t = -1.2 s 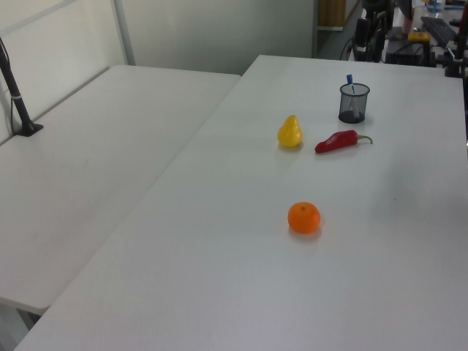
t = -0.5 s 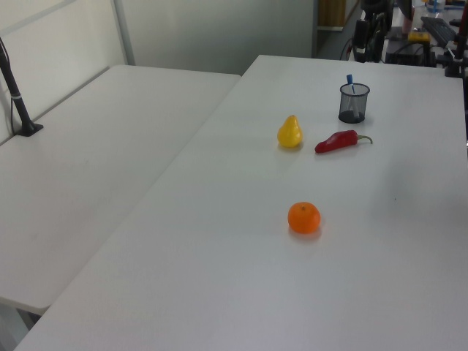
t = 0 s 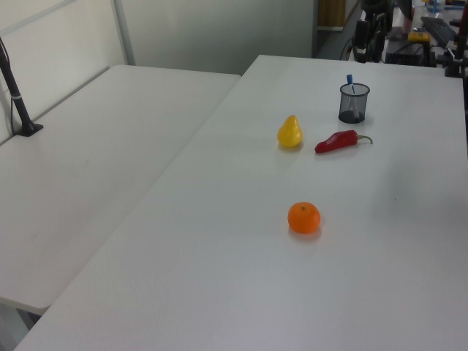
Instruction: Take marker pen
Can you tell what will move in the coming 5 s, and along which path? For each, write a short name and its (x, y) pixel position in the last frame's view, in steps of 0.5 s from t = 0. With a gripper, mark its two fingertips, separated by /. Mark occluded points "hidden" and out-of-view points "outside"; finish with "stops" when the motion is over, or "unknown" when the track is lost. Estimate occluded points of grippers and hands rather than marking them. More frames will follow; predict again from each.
gripper: (377, 51)/(361, 62) (379, 52)/(363, 63) (379, 52)/(363, 63) (380, 52)/(364, 63) (381, 40)/(364, 49) (372, 32)/(353, 41) (362, 55)/(342, 63) (355, 71)/(335, 76) (353, 76)/(334, 81) (346, 82)/(333, 85) (341, 81)/(336, 82)

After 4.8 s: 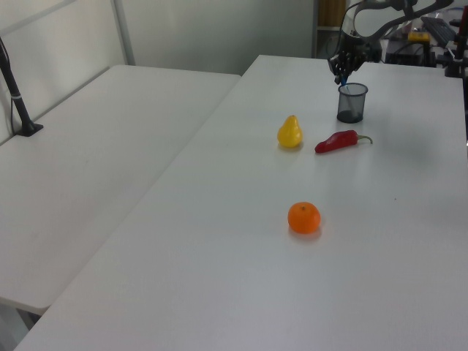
blue and white marker pen: (350, 97) (348, 90) (350, 57) (351, 43) (354, 65) (358, 93) (356, 131) (361, 159) (362, 169) (357, 177) (356, 178)
gripper: (342, 82)/(336, 84) (342, 78)/(337, 79) (345, 38)/(340, 38) (346, 21)/(340, 21) (340, 50)/(335, 51) (338, 80)/(334, 82) (333, 120)/(330, 123) (337, 153)/(335, 157) (338, 162)/(336, 167) (338, 161)/(334, 171) (336, 141)/(327, 160)

